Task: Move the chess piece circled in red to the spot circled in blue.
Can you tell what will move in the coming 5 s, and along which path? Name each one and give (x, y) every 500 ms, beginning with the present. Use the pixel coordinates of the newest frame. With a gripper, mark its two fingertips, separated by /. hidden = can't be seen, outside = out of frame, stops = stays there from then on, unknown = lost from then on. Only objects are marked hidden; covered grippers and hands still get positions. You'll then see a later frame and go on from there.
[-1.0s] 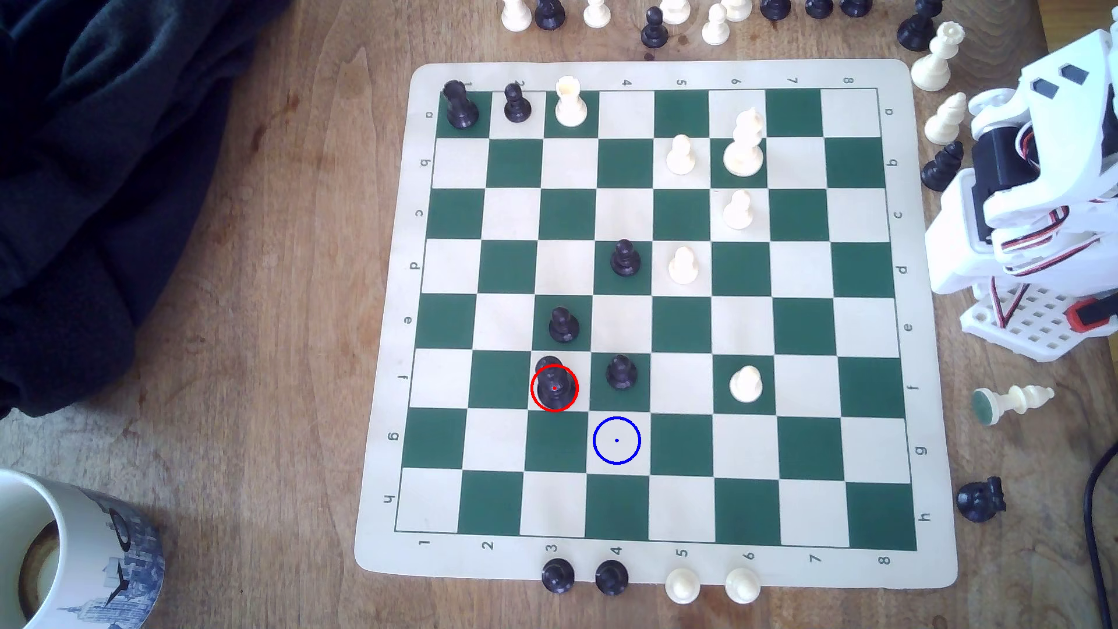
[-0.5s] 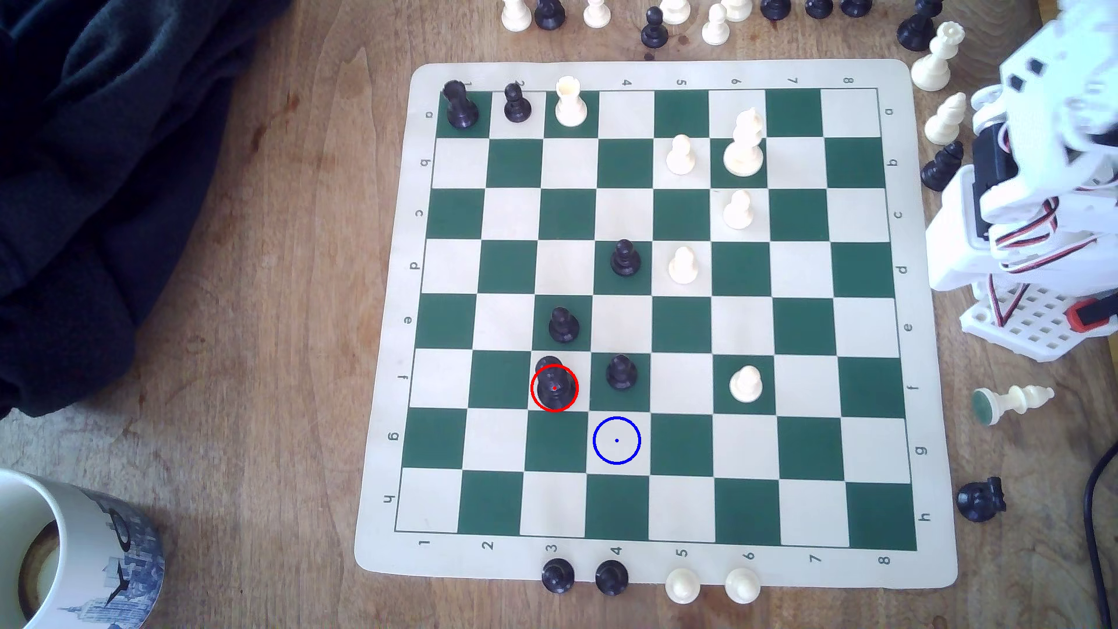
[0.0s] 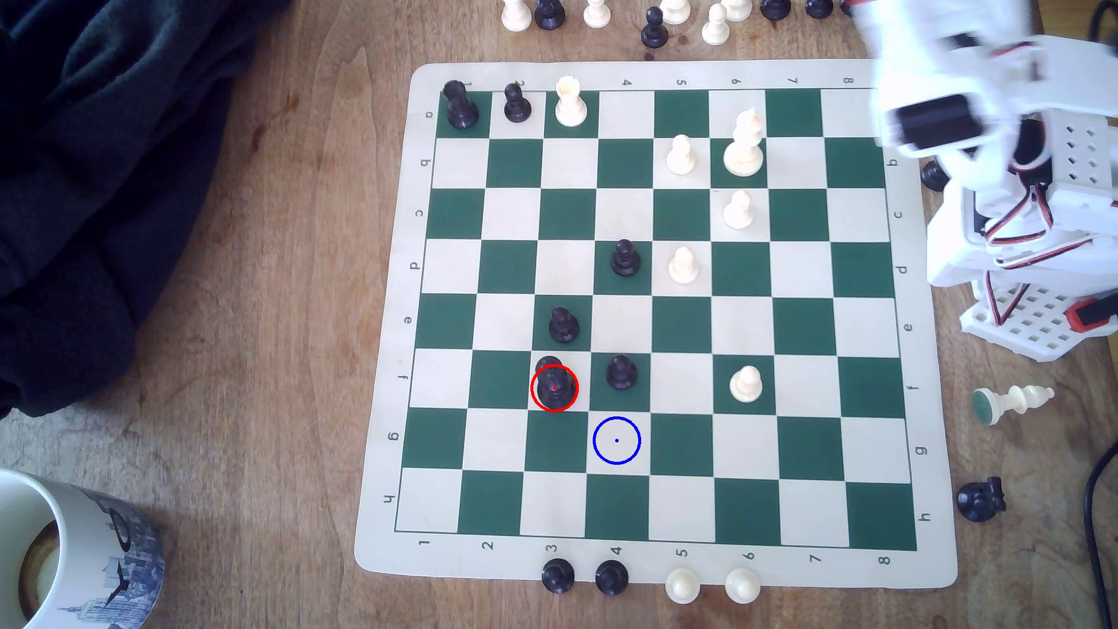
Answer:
gripper: outside (664, 115)/(664, 115) (605, 220)/(605, 220) (589, 329)/(589, 329) (542, 315)/(570, 318) (533, 347)/(580, 350) (544, 360)/(586, 360) (539, 383)/(577, 382) (540, 383)/(561, 382) (541, 386)/(556, 386) (535, 376)/(551, 376)

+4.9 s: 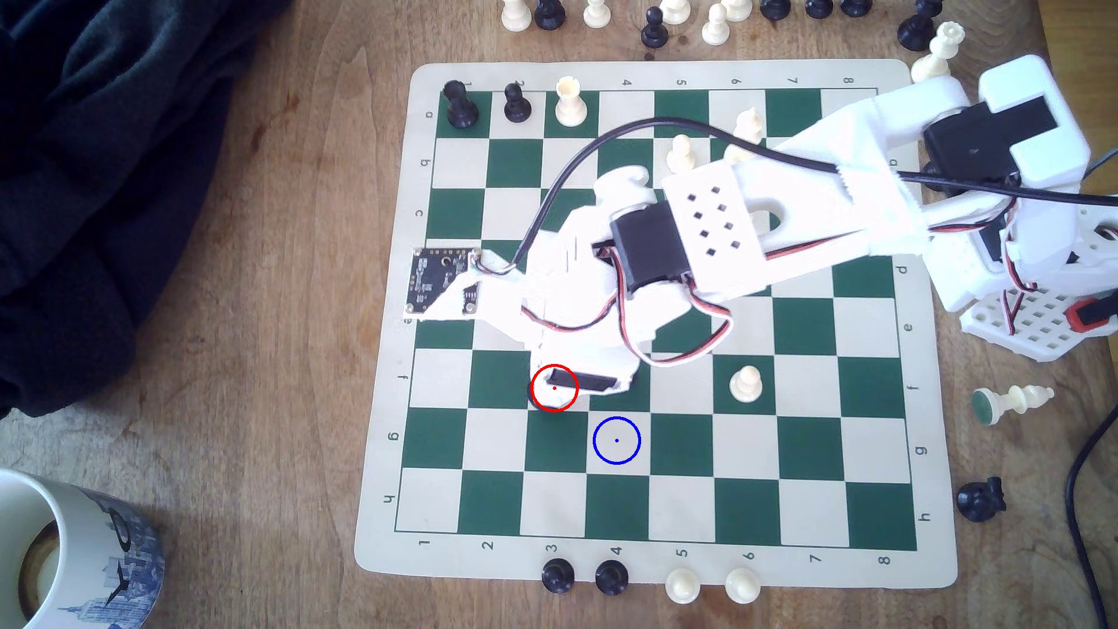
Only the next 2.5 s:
black chess piece: hidden (594, 418) (601, 423) (608, 429) (615, 435) (615, 436)
gripper: (533, 383)/(549, 383) (584, 412)/(600, 410) (601, 431)/(616, 429) (601, 440)/(616, 438) stops

